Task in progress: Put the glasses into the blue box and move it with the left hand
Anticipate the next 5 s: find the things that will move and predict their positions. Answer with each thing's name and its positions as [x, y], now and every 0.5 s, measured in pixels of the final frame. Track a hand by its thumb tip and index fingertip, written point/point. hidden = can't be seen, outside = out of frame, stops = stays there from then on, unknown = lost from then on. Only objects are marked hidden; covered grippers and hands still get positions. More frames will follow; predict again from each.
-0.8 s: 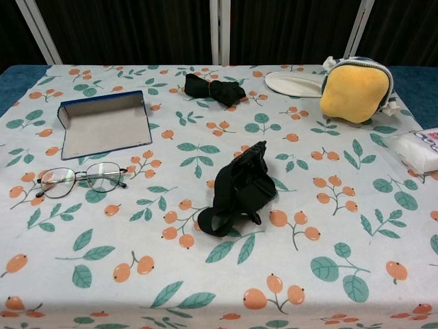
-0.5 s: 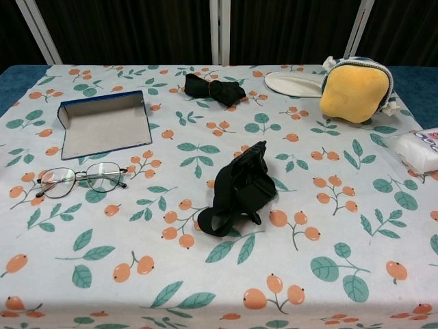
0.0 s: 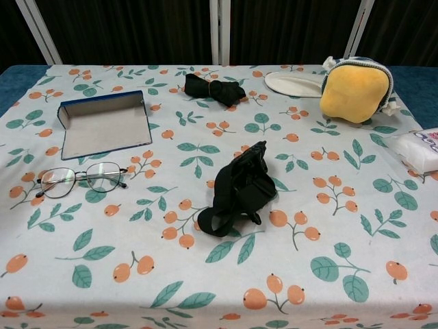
wire-rimmed glasses: [81, 180] [81, 180] [81, 180] [81, 180] [76, 175] [93, 154] [106, 133] [100, 117] stops
left robot hand: outside [76, 175]/[84, 153] [87, 171]/[88, 164] [84, 178]/[84, 172] [78, 173]/[77, 169] [94, 152]/[93, 148] [106, 130]/[104, 128] [98, 114]/[98, 110] [99, 106]/[107, 91] [109, 121]/[123, 66] [108, 125]/[121, 74]

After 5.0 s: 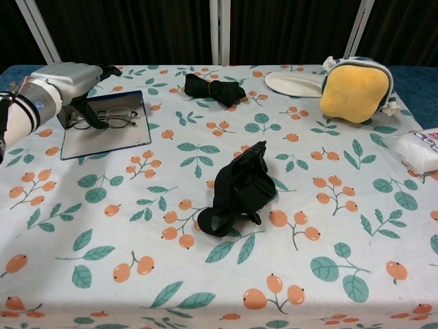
wire-rimmed glasses: [102, 118] [94, 110] [94, 110] [94, 110] [94, 110] [94, 107] [94, 107] [94, 109] [96, 116] [57, 138] [38, 147]
blue glasses box: [104, 124] [97, 123] [97, 123] [97, 123] [97, 123] [97, 114] [95, 111] [94, 112] [93, 115] [53, 135] [35, 142]
left robot hand: [108, 125]/[121, 74] [88, 107]/[92, 52] [112, 112]/[119, 57] [90, 151]/[108, 96] [90, 156]/[106, 114] [91, 139]/[96, 125] [87, 130]/[90, 120] [84, 124]/[87, 111] [77, 117]/[81, 103] [25, 122]/[29, 107] [13, 122]/[21, 109]

